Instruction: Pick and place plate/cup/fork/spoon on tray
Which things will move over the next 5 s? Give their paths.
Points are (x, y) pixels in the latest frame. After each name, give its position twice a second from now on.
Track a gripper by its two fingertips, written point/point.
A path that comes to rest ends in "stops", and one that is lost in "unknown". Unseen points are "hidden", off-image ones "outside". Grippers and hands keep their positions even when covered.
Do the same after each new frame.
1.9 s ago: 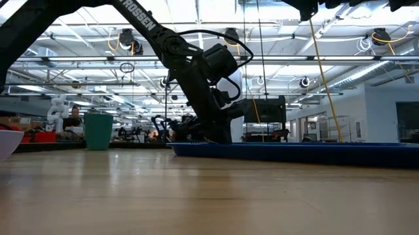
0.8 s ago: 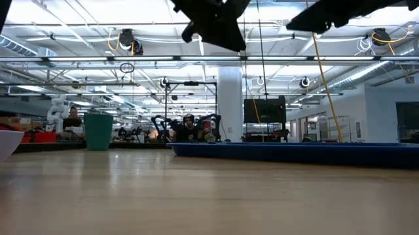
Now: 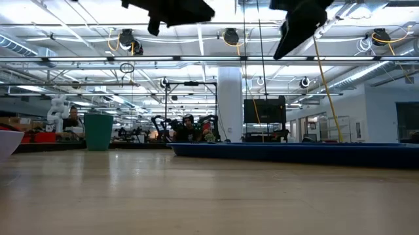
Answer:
robot's left gripper: (212, 16)/(215, 13) (194, 28)/(196, 25) (188, 30)/(189, 28) (175, 25)/(175, 23) (175, 23)/(175, 20) (175, 26)/(175, 24) stops
robot's right gripper: (279, 58)/(277, 59) (286, 101)/(285, 100) (310, 105)/(307, 106) (331, 116)/(330, 117) (338, 133)/(333, 132) (332, 135)/(332, 133) (341, 145)/(340, 142) (336, 145)/(335, 142) (349, 145)/(349, 143) (370, 153)/(371, 151) (352, 153)/(361, 154)

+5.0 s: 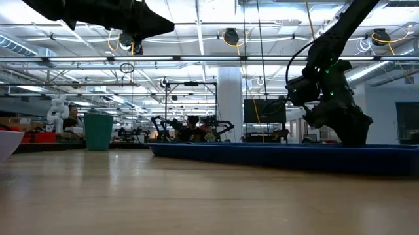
blue tray: (292, 157) (277, 158) (262, 160) (243, 162) (224, 164) (224, 164) (224, 164) (224, 164) (224, 164) (223, 164) (217, 165)
robot's left gripper: (175, 28)/(175, 26) (175, 28)/(175, 26) (175, 28)/(175, 26) (175, 28)/(175, 26) (175, 26)/(175, 23) (175, 24)/(175, 22) (174, 30)/(174, 28) (173, 34)/(173, 31) (172, 39)/(172, 37) stops
robot's right gripper: (352, 153)/(361, 154) (343, 155)/(351, 156) (335, 152)/(343, 154) (341, 146)/(349, 152) (316, 127)/(324, 139) (292, 97)/(287, 103) (272, 83)/(255, 77) (252, 111)/(234, 100) (264, 130)/(247, 123) (277, 147)/(260, 141) (277, 149)/(259, 143)

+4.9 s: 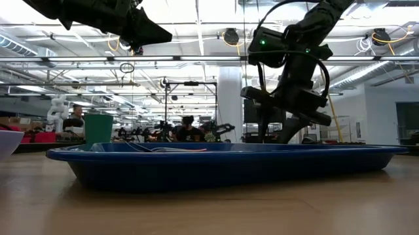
blue tray: (222, 164) (199, 166) (198, 167) (197, 167) (199, 166) (197, 165) (187, 160) (187, 158) (186, 158) (196, 153) (217, 148)
metal fork: (162, 149) (162, 149) (162, 149) (162, 149) (162, 149) (164, 149) (168, 147) (178, 146) (192, 146) hidden hidden
metal spoon: (168, 151) (167, 151) (167, 151) (167, 151) (167, 151) (168, 150) (169, 149) (177, 147) (190, 146) hidden hidden
robot's right gripper: (276, 149)/(259, 143) (278, 150)/(259, 143) (288, 160)/(271, 154) (284, 159)/(273, 155) (284, 159)/(273, 155) (285, 159)/(276, 155) (287, 159)/(278, 155) (297, 160)/(288, 156) (300, 160)/(292, 155) (298, 154)/(291, 149) (303, 151)/(297, 147)

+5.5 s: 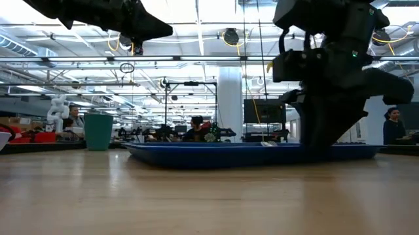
blue tray: (250, 155) (246, 155) (242, 156) (240, 156) (240, 156) (240, 156) (240, 156) (241, 156) (234, 156) (218, 156) (203, 156)
metal fork: (273, 145) (279, 145) (284, 144) (287, 144) (287, 144) (287, 144) (287, 144) (288, 144) (287, 144) (283, 145) (280, 145)
metal spoon: (266, 145) (271, 145) (275, 145) (278, 145) (278, 145) (278, 145) (278, 145) (279, 145) (276, 145) (271, 145) (266, 145)
robot's right gripper: (308, 157)/(302, 155) (282, 159)/(278, 159) (258, 134)/(255, 137) (258, 133)/(256, 137) (278, 105)/(283, 107) (340, 119)/(345, 117) (354, 133)/(362, 126) (357, 148)/(367, 139) (352, 156)/(365, 150) (341, 156)/(356, 155) (334, 153)/(351, 157)

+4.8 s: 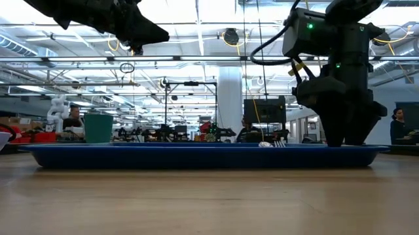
robot's right gripper: (331, 153)/(348, 156) (342, 153)/(356, 155) (313, 115)/(326, 123) (291, 114)/(296, 119) (298, 142)/(298, 142) (303, 151)/(303, 151) (303, 150)/(303, 150) (297, 146)/(297, 146) (304, 149)/(304, 149) (298, 147)/(298, 147) (302, 154)/(302, 154)

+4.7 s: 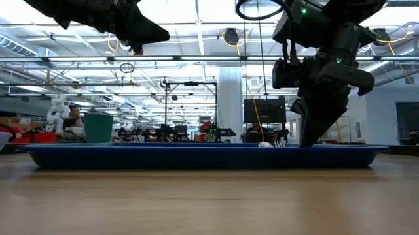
robot's left gripper: (170, 37)/(169, 35) (170, 38)/(168, 35) (170, 37)/(169, 35) (169, 38)/(168, 36) (159, 69)/(159, 68) (141, 121)/(141, 120) (122, 145)/(122, 144) (103, 155)/(101, 155) (96, 161)/(94, 162) stops
robot's right gripper: (299, 149)/(299, 149) (300, 155)/(300, 155) (302, 161)/(302, 161) (307, 159)/(307, 159) (309, 160)/(309, 160) (309, 159)/(309, 159) (310, 160)/(310, 160) (310, 160)/(310, 160) (311, 160)/(311, 160) (313, 161)/(313, 161) (315, 162)/(315, 162)

